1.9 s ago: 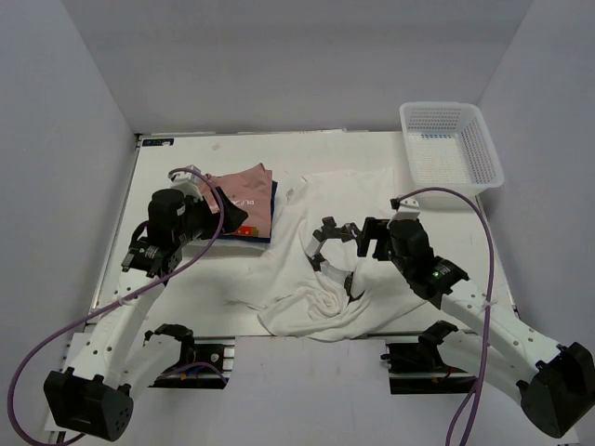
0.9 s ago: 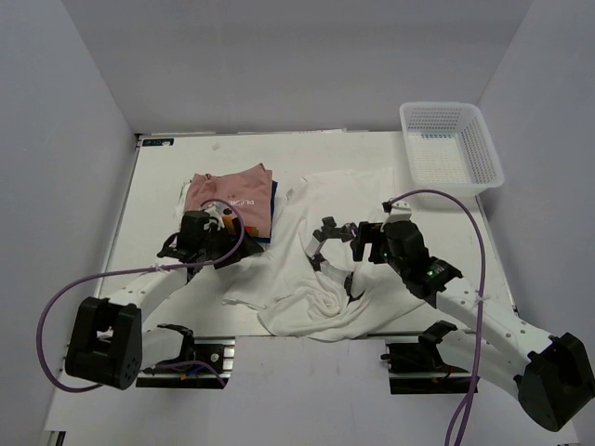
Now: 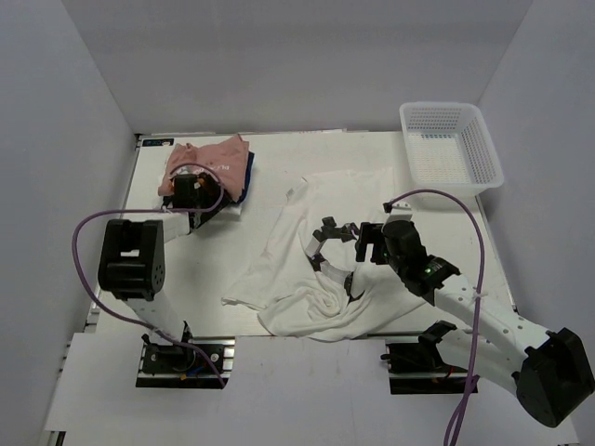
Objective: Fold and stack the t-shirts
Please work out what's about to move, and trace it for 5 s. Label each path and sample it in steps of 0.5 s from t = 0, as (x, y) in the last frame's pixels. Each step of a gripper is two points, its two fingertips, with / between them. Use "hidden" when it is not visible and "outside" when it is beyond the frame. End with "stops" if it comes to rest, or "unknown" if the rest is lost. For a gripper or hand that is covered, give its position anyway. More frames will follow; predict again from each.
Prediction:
stack of folded shirts with pink top: (206, 177) (187, 154) (182, 148) (181, 148) (180, 148) (174, 147) stops
white t-shirt with robot arm print: (333, 257) (333, 257) (333, 257) (333, 257) (333, 257) (333, 257) (333, 257) (333, 257) (333, 257) (311, 254) (292, 251)
robot's left gripper: (209, 215)/(228, 199) (193, 188)/(210, 171) (194, 192)/(212, 176) (237, 134)/(257, 127) (241, 155)/(263, 148) (221, 148)/(244, 141) (213, 145)/(236, 138) (244, 137)/(268, 135) (287, 192)/(308, 196) (257, 200)/(257, 200) (217, 218)/(217, 218)
robot's right gripper: (357, 244)/(385, 243) (359, 247)/(388, 247) (360, 247)/(388, 247) (357, 242)/(386, 242) (358, 249)/(386, 248) (361, 243)/(390, 244) (362, 244)/(391, 245) (361, 239)/(390, 242) (379, 245)/(408, 252) (377, 256)/(406, 260) (360, 253)/(387, 256)

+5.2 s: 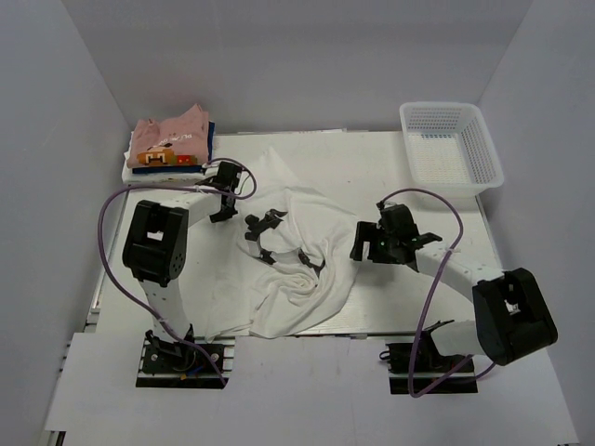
white t-shirt with robot arm print: (285, 250) (285, 250) (290, 239) (314, 222) (311, 204) (309, 233) stops
robot's left gripper: (219, 218)/(219, 218) (228, 214)/(228, 214) (214, 182)/(214, 182) (183, 161)/(183, 161) (133, 155)/(133, 155) (208, 173)/(214, 171) (198, 210)/(224, 196) (196, 297)/(217, 274) (208, 296)/(210, 293) (211, 288)/(211, 288) (210, 285)/(210, 285)
robot's right gripper: (351, 255)/(376, 257) (349, 252)/(352, 252) (386, 204)/(386, 204) (432, 185)/(432, 185) (474, 165)/(474, 165) (401, 166)/(401, 166) (358, 183)/(385, 183) (368, 219)/(393, 225) (383, 243)/(409, 255) (380, 290)/(405, 305) (385, 295)/(398, 303)

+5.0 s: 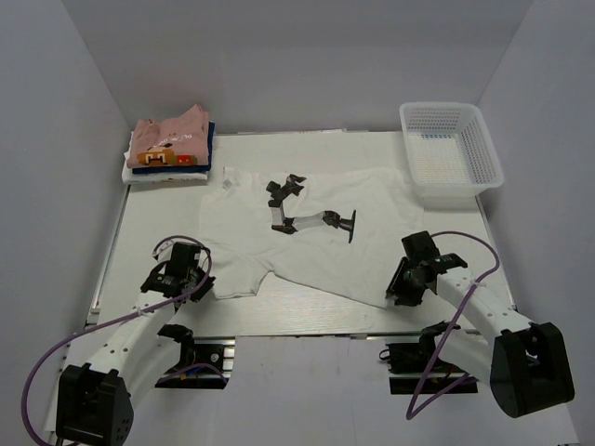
white t-shirt with robot arm print: (308, 231) (308, 229) (298, 197) (289, 192) (295, 218) (303, 247) (298, 268) (297, 265) (297, 263) (300, 245) (302, 226)
robot's left gripper: (210, 285)/(210, 285) (210, 270)/(210, 270) (172, 163)/(172, 163) (84, 97)/(84, 97) outside (168, 85)/(168, 85) (214, 160)/(240, 154) (216, 186)/(244, 180) (221, 215)/(247, 209) (235, 177)/(259, 172) (232, 183)/(258, 178)
robot's right gripper: (387, 296)/(396, 301) (389, 278)/(389, 278) (424, 173)/(424, 173) (489, 132)/(489, 132) (548, 149)/(548, 149) (441, 150)/(441, 150) (377, 191)/(404, 197) (370, 205)/(397, 211) (370, 227)/(395, 235) (370, 192)/(393, 203) (365, 189)/(390, 196)

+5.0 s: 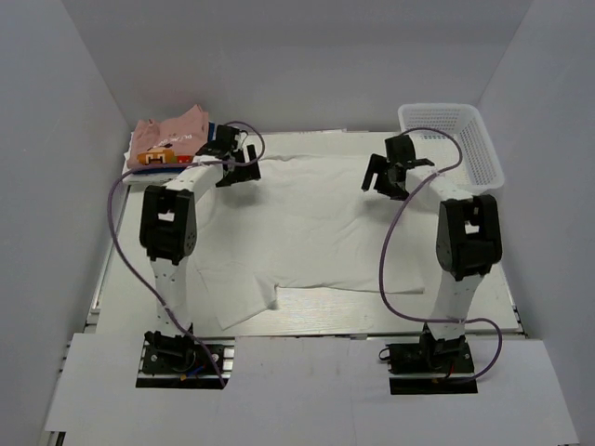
white t-shirt with robot arm print: (302, 226) (302, 224) (302, 224) (302, 224) (302, 224) (302, 224) (302, 223) (302, 222) (302, 221) (303, 216) (305, 204)
robot's left gripper: (232, 183)/(257, 178) (217, 275)/(242, 260) (215, 326)/(240, 307) (221, 318)/(238, 305) (229, 320)/(244, 308) (233, 318)/(240, 315) (238, 309)/(238, 309) (238, 298)/(238, 298) (240, 294)/(240, 294) (253, 254)/(253, 254) (247, 208)/(247, 208)
robot's right gripper: (365, 189)/(390, 196) (364, 201)/(391, 208) (368, 201)/(395, 209) (371, 207)/(398, 215) (379, 216)/(407, 225) (389, 225)/(417, 235) (391, 245)/(419, 255) (393, 279)/(420, 292) (405, 285)/(406, 286) (402, 260)/(402, 260) (400, 221)/(400, 221)

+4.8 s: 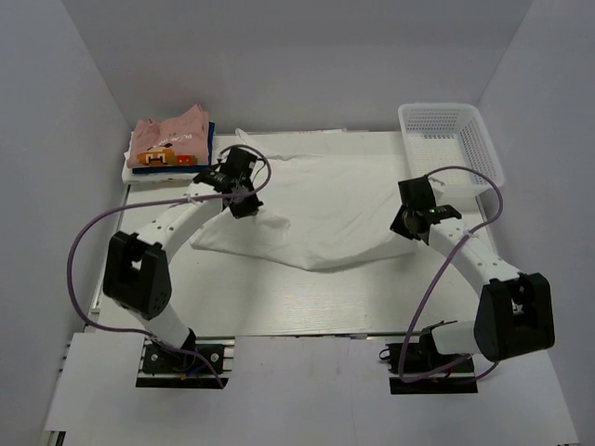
white t-shirt with robot arm print: (305, 206) (305, 199) (305, 197) (305, 197) (304, 202) (301, 229) (298, 244) stops
robot's left gripper: (254, 213)/(254, 213) (236, 193)/(236, 193) (233, 183)/(233, 183) (218, 186)/(244, 174) (219, 233)/(246, 223) (213, 262)/(238, 248) (218, 279)/(243, 261) (235, 249)/(260, 235) (235, 256)/(262, 247) (208, 223)/(234, 213) (213, 230)/(243, 226)
robot's right gripper: (399, 229)/(399, 229) (404, 212)/(404, 212) (406, 211)/(406, 211) (387, 200)/(413, 212) (367, 229)/(393, 238) (372, 246)/(397, 256) (374, 265)/(399, 272) (359, 260)/(381, 267) stops

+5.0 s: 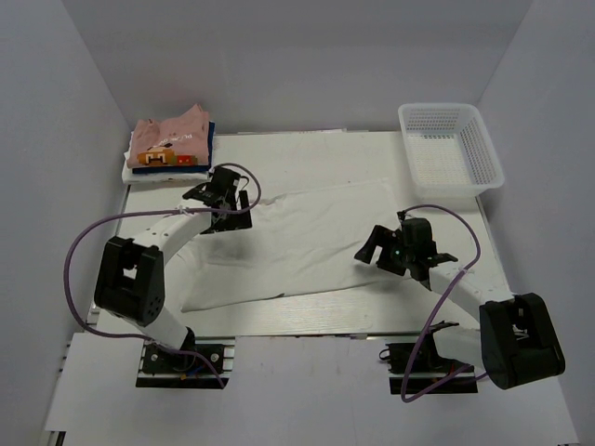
robot's left gripper: (214, 231)/(243, 227) (217, 247)/(245, 250) (204, 238)/(233, 242) (191, 230)/(219, 232) (185, 193)/(212, 195) (209, 197)/(237, 188) (220, 175)/(245, 164) (220, 171)/(237, 163) (230, 167)/(230, 167) (223, 173)/(223, 173) (222, 184)/(222, 184)
robot's right gripper: (357, 256)/(379, 264) (357, 257)/(379, 264) (358, 254)/(380, 263) (361, 252)/(383, 262) (364, 250)/(386, 260) (374, 247)/(398, 255) (378, 233)/(404, 242) (379, 231)/(405, 240) (381, 219)/(407, 228) (366, 167)/(391, 175) (369, 167)/(393, 175)

